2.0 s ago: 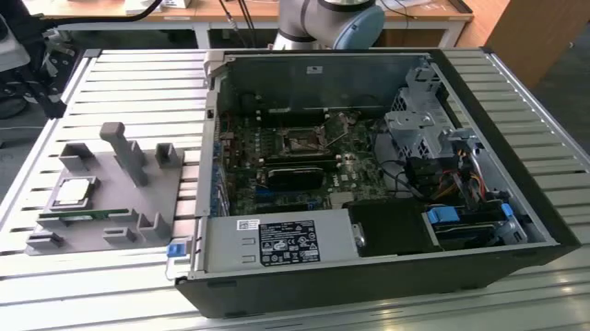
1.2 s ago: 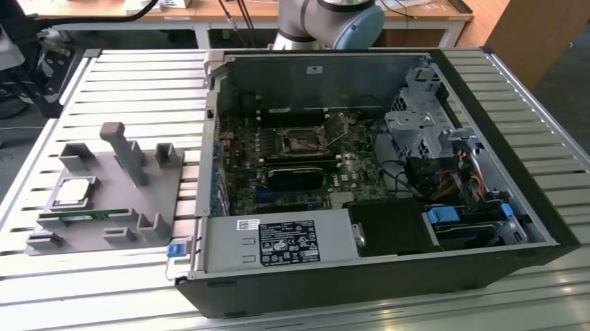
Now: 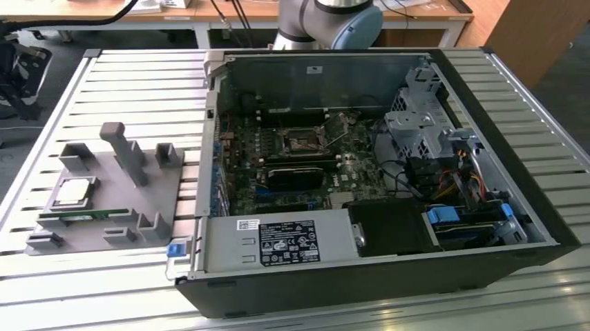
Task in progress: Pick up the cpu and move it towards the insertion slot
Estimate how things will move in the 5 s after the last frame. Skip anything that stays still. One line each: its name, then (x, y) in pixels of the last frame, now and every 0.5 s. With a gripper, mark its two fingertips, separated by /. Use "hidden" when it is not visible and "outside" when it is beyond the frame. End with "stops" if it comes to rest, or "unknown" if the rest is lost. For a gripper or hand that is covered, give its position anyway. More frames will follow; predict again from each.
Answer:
gripper: (37, 115)/(36, 115) (29, 116)/(28, 116) (21, 118)/(21, 118) (23, 120)/(16, 120) (32, 121)/(9, 122) (43, 124)/(3, 126) (49, 128)/(2, 131) (51, 133)/(6, 136) (54, 137)/(9, 140) (56, 140)/(12, 143) (58, 144)/(14, 146)

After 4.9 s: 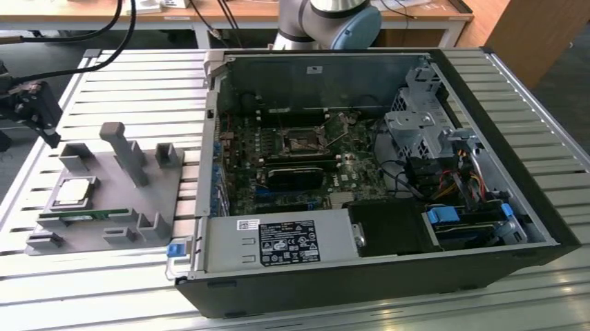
gripper: (58, 143)/(14, 146) (60, 146)/(16, 149) (61, 150)/(17, 153) (63, 153)/(20, 157) (65, 156)/(22, 160) (68, 160)/(26, 163) (70, 163)/(29, 166) (73, 166)/(32, 170) (75, 168)/(34, 172) (76, 170)/(36, 174) (78, 172)/(38, 176)

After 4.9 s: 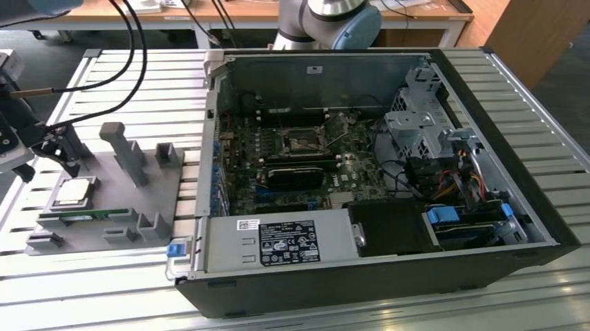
gripper: (77, 172)/(37, 175) (79, 174)/(39, 178) (82, 175)/(39, 179) (84, 178)/(41, 181) (86, 180)/(44, 184) (88, 182)/(46, 185) (89, 184)/(48, 187) (91, 185)/(50, 188) (92, 187)/(51, 189) stops

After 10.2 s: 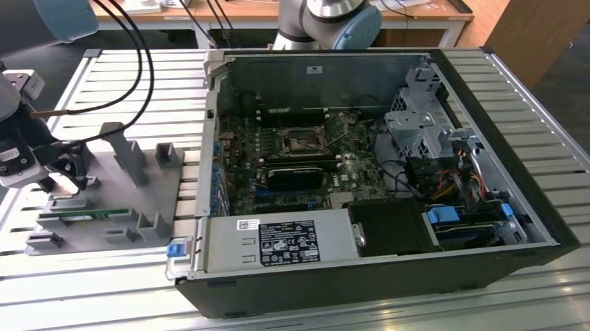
silver square CPU: (64, 186) (62, 184) (60, 183) (59, 181) (57, 179) (55, 177) (53, 176) (53, 175) (52, 173) stops
gripper: (84, 184)/(57, 186) (83, 182)/(55, 184) (81, 181)/(53, 182) (80, 179)/(52, 181) (79, 178)/(50, 179) (77, 176)/(49, 178) (76, 175)/(48, 176) (75, 174)/(46, 175) stops

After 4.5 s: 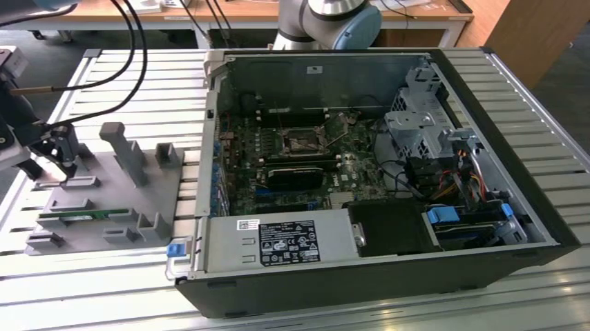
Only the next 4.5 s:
silver square CPU: (51, 172) (49, 171) (49, 169) (48, 168) (47, 167) (46, 167) (45, 166) (44, 164) stops
gripper: (73, 172)/(44, 173) (72, 170)/(43, 172) (71, 169)/(42, 171) (70, 168)/(41, 170) (70, 167)/(40, 169) (69, 166)/(39, 168) (68, 165)/(38, 167) (67, 164)/(37, 165) stops

